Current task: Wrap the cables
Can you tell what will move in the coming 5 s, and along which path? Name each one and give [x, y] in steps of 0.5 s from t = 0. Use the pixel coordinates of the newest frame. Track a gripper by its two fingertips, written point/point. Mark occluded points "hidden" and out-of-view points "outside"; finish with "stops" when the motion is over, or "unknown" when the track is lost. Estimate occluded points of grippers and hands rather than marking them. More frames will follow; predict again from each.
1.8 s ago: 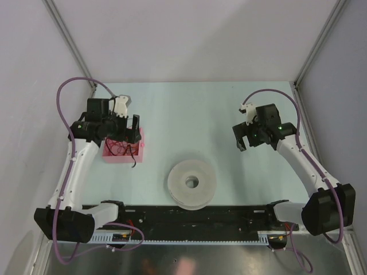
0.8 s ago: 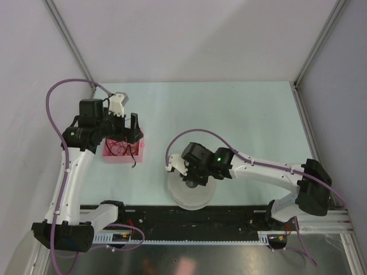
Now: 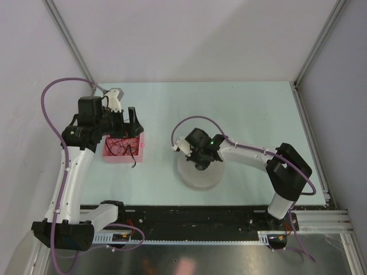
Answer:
white spool: [201, 167] [207, 151] stops
thin brown cable: [124, 137] [124, 137] [124, 137] [124, 137] [124, 137] [124, 137] [126, 130] [126, 130] [125, 133] [125, 133] [126, 128]
robot's left gripper: [123, 127]/[142, 129] [121, 126]/[139, 127] [109, 128]/[126, 134] [110, 115]/[121, 117] [114, 124]/[122, 123] [120, 125]/[125, 123] [124, 112]/[124, 112] [128, 114]/[128, 114] [131, 115]/[131, 115] [133, 117]/[133, 117] [111, 107]/[125, 117]
robot's right gripper: [202, 162]/[202, 162] [206, 145]/[206, 144] [199, 130]/[211, 114] [181, 110]/[194, 98] [179, 111]/[191, 102] [181, 106]/[192, 99] [173, 104]/[183, 95] [154, 121]/[161, 103] [140, 126]/[147, 110] [128, 119]/[132, 108] [133, 105]/[133, 105]

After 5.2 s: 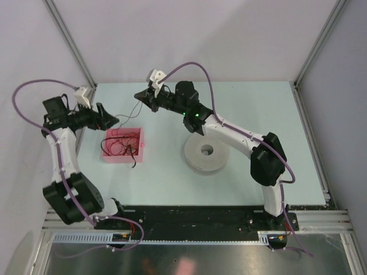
thin brown cable: [127, 125] [128, 112] [129, 110] [130, 109] [131, 106] [144, 86] [167, 67] [187, 52] [263, 41] [251, 64] [244, 78]
robot's left gripper: [106, 117]/[119, 120] [112, 136]/[121, 135] [109, 132]/[118, 133] [108, 134]/[117, 139] [114, 139]/[114, 139] [110, 142]/[110, 142] [109, 142]/[109, 142] [107, 142]/[107, 142] [106, 141]/[107, 142] [96, 120]/[112, 127] [103, 108]/[120, 117]
robot's right gripper: [135, 96]/[135, 96] [131, 71]/[131, 71] [133, 68]/[133, 68] [134, 67]/[134, 67] [135, 64]/[135, 64] [154, 38]/[154, 38] [185, 10]/[185, 10] outside outside [281, 4]/[281, 4] [267, 22]/[267, 22]

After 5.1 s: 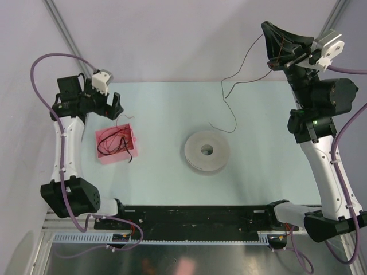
thin brown cable: [243, 80] [246, 78] [216, 91] [221, 119] [226, 128] [224, 132] [224, 133] [224, 133] [224, 134] stops
robot's left gripper: [106, 100]/[123, 109] [142, 97]/[155, 112] [162, 112]/[172, 125] [159, 144]/[165, 158] [163, 152]/[165, 168] [178, 145]/[176, 161] [186, 146]/[182, 158] [185, 147]/[182, 156] [182, 153]/[182, 153] [180, 157]/[177, 164] [184, 155]/[179, 167]
robot's right gripper: [265, 21]/[265, 21] [267, 9]/[267, 9] [227, 18]/[227, 18] [253, 69]/[253, 69] [256, 105]/[256, 105] [252, 113]/[252, 113] [252, 113]/[252, 113] [253, 113]/[253, 113] [253, 115]/[253, 115] stops

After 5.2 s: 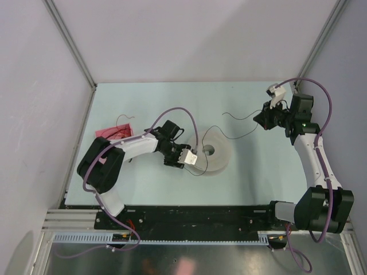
thin brown cable: [225, 136] [229, 138] [226, 148] [236, 151] [237, 152] [242, 152] [241, 151] stops
robot's left gripper: [183, 157]/[179, 167] [180, 160]/[180, 160] [182, 135]/[182, 135] [202, 125]/[202, 125] [200, 124]/[199, 129] [182, 120]/[189, 146] [205, 144]/[207, 150] [205, 148]/[206, 151] [205, 147]/[207, 151] [197, 140]/[199, 143] [205, 151]/[206, 154]
robot's right gripper: [254, 118]/[254, 118] [263, 121]/[263, 121] [261, 142]/[274, 134] [209, 138]/[215, 125] [195, 131]/[195, 131] [217, 128]/[217, 128] [209, 134]/[209, 134] [207, 136]/[207, 136] [207, 137]/[207, 137] stops

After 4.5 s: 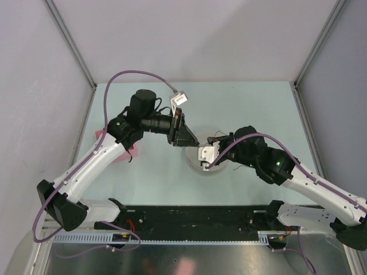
thin brown cable: [239, 151] [238, 151] [237, 151] [237, 151] [237, 153] [233, 155] [230, 155] [232, 154] [234, 152] [239, 150] [263, 143]
robot's left gripper: [198, 141]/[200, 144] [205, 151]/[207, 154] [205, 150]/[207, 153] [206, 151]/[206, 151] [205, 143]/[205, 143] [204, 131]/[204, 131] [204, 130]/[204, 130] [204, 130]/[204, 130] [204, 131]/[204, 131] [190, 122]/[196, 127] [183, 146]/[193, 148]
robot's right gripper: [208, 139]/[208, 139] [206, 140]/[206, 140] [205, 141]/[205, 141] [205, 142]/[205, 142] [204, 145]/[204, 145] [199, 154]/[201, 144] [198, 146]/[201, 138] [200, 141]/[201, 138] [202, 138]/[202, 138] [213, 131]/[213, 131] [284, 109]/[284, 109]

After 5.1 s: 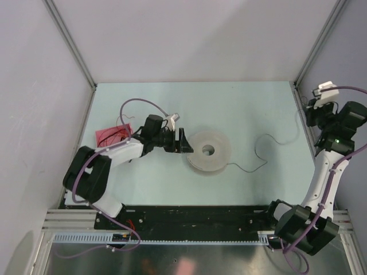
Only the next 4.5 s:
white spool: [208, 151] [212, 150] [203, 145] [195, 161] [193, 158] stops
thin brown cable: [270, 141] [276, 148] [268, 142] [249, 149] [237, 163] [231, 164] [226, 165] stops
robot's left gripper: [183, 150]/[193, 150] [194, 148]/[196, 148] [192, 146]/[192, 146] [186, 168]/[186, 168] [176, 143]/[180, 161] [178, 133]/[181, 148] [188, 143]/[189, 153] [189, 147]/[190, 155] [191, 146]/[192, 151] [192, 147]/[192, 147]
robot's right gripper: [303, 105]/[303, 105] [294, 108]/[294, 108] [266, 112]/[266, 112] [222, 138]/[222, 138] [210, 151]/[210, 151] [201, 147]/[201, 147] [196, 148]/[196, 148] [196, 151]/[196, 151] [192, 150]/[192, 150] [196, 150]/[198, 147]

